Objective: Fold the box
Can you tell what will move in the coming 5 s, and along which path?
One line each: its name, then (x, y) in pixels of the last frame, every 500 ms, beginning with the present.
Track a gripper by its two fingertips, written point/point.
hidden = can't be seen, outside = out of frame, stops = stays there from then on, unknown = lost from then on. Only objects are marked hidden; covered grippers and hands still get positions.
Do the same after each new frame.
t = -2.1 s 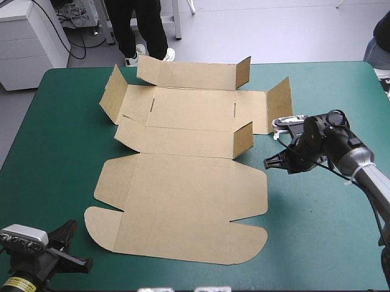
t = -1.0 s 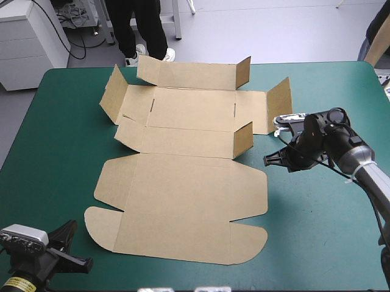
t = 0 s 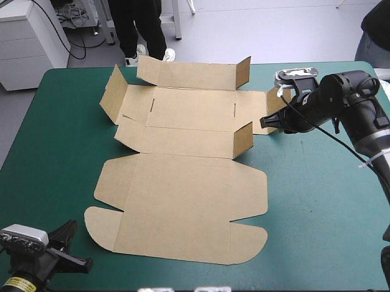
brown cardboard box: (188, 163) (188, 163) (188, 163) (188, 163) (190, 163) (192, 163) (197, 172) (204, 183) (209, 192) (211, 193) (213, 194)
right gripper: (272, 124)/(294, 123) (264, 126)/(287, 125) (248, 132)/(268, 131) (238, 136)/(257, 135) (239, 138)/(252, 136) (241, 139)/(247, 138) (240, 140)/(244, 138) (239, 141)/(241, 139) (237, 142)/(238, 138) (228, 141)/(229, 137) (220, 140)/(220, 136)

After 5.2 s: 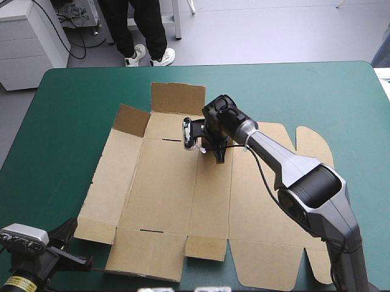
left gripper: (73, 218)/(77, 220) (73, 218)/(77, 220) (73, 218)/(77, 220) (73, 218)/(77, 220) (73, 218)/(77, 220) (72, 218)/(78, 220) (63, 215)/(89, 221) (60, 208)/(92, 215) (66, 192)/(99, 201) (84, 169)/(112, 180) (89, 162)/(105, 173)
right gripper: (216, 140)/(216, 136) (211, 136)/(212, 119) (204, 106)/(217, 88) (237, 122)/(257, 104) (282, 168)/(296, 157) (306, 214)/(311, 210) (307, 224)/(312, 220) (304, 224)/(308, 221) stops

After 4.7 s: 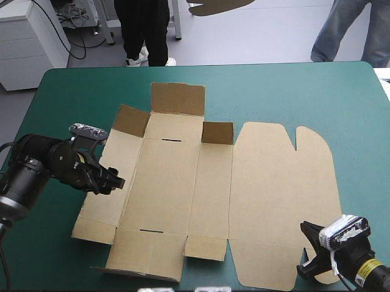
brown cardboard box: (213, 194) (213, 194) (213, 194) (214, 194) (215, 194) (212, 193) (210, 192) (219, 190) (221, 190) (221, 198) (221, 199)
flat cardboard box blank: (219, 5) (226, 10) (245, 13) (258, 17) (276, 20) (298, 20) (319, 19) (329, 18) (321, 24) (312, 28) (292, 27)
left gripper: (91, 162)/(117, 172) (87, 162)/(96, 173) (93, 176)/(102, 179) (102, 195)/(112, 194) (123, 194)/(126, 197) (128, 169)/(131, 172) (133, 143)/(136, 147) (148, 122)/(151, 126) (158, 116)/(160, 120) (169, 122)/(170, 127) (177, 130)/(179, 135)

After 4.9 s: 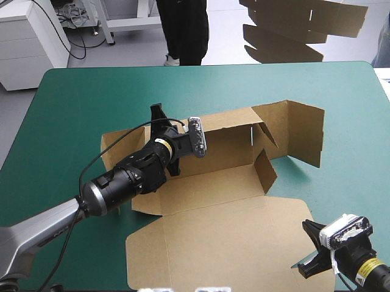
brown cardboard box: (221, 199) (222, 201) (222, 201) (224, 205) (225, 207) stops
flat cardboard box blank: (296, 27) (281, 26) (287, 15) (300, 10) (335, 6) (385, 14) (387, 43) hidden hidden hidden hidden
left gripper: (177, 128)/(179, 133) (180, 138)/(182, 142) (181, 139)/(183, 144) (184, 140)/(186, 145) stops
right gripper: (302, 223)/(307, 220) (314, 215)/(320, 212) (320, 211)/(340, 207) (329, 200)/(360, 196) (340, 178)/(376, 175) (341, 140)/(375, 139) (312, 105)/(343, 103) (299, 91)/(325, 88) (294, 103)/(316, 99) (294, 117)/(314, 113) (293, 134)/(309, 129)

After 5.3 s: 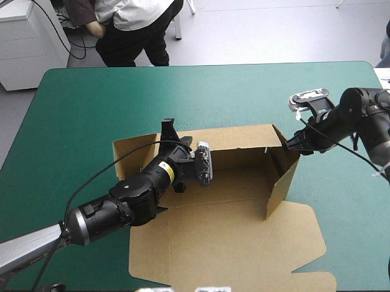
brown cardboard box: (222, 209) (221, 210) (221, 210) (220, 210) (219, 210) (221, 208) (223, 206) (219, 202) (224, 203) (230, 206) (233, 206)
left gripper: (186, 141)/(188, 146) (186, 144)/(188, 149) (186, 145)/(188, 150) (187, 146)/(188, 151) (187, 146)/(188, 151) (188, 147)/(190, 152) (190, 148)/(192, 153) (195, 151)/(198, 167) (169, 136)/(184, 162) (138, 118)/(166, 153) (106, 144)/(122, 158)
right gripper: (292, 146)/(305, 141) (287, 170)/(295, 166) (268, 177)/(274, 173) (261, 172)/(271, 168) (259, 165)/(274, 161) (258, 155)/(270, 152) (257, 145)/(266, 143) (259, 133)/(265, 132) (263, 130)/(268, 130) (268, 129)/(273, 129) (264, 131)/(269, 130)

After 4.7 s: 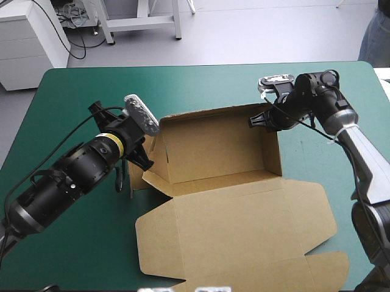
brown cardboard box: (232, 204) (234, 207) (234, 207) (235, 208) (235, 208) (235, 208) (234, 208) (228, 187) (228, 177) (231, 170) (232, 164)
left gripper: (117, 117)/(146, 143) (100, 159)/(109, 165) (85, 205)/(90, 208) (82, 219)/(87, 222) (82, 221)/(87, 223) (82, 221)/(87, 223) (82, 221)/(87, 223) (82, 221)/(87, 223) (78, 215)/(89, 219) (73, 208)/(92, 215) (69, 203)/(94, 211)
right gripper: (266, 128)/(271, 128) (263, 133)/(268, 132) (263, 134)/(268, 133) (259, 131)/(270, 128) (262, 131)/(274, 128) (266, 131)/(279, 128) (267, 149)/(274, 147) (272, 130)/(278, 129) (281, 120)/(286, 118) (290, 111)/(296, 110) (297, 105)/(303, 103)

